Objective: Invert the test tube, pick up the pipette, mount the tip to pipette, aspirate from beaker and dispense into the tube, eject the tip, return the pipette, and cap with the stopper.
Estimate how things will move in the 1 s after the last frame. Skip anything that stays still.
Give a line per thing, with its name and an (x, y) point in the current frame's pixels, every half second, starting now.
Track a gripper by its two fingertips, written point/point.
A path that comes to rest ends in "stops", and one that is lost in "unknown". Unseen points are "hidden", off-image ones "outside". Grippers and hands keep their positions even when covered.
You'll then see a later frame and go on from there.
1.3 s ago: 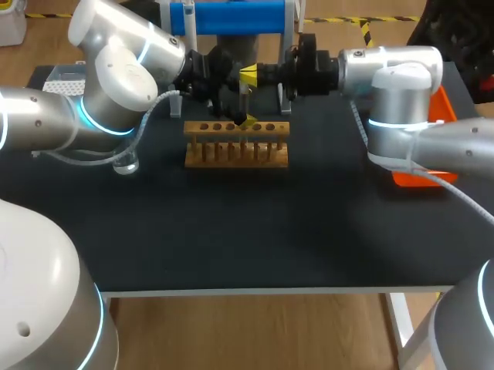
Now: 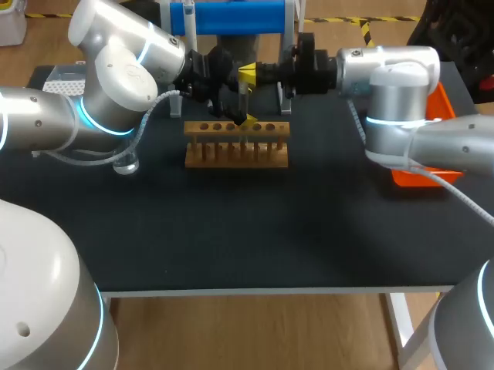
robot's right gripper: (236, 74)/(236, 74) (254, 81)/(255, 63) (283, 104)/(287, 78)

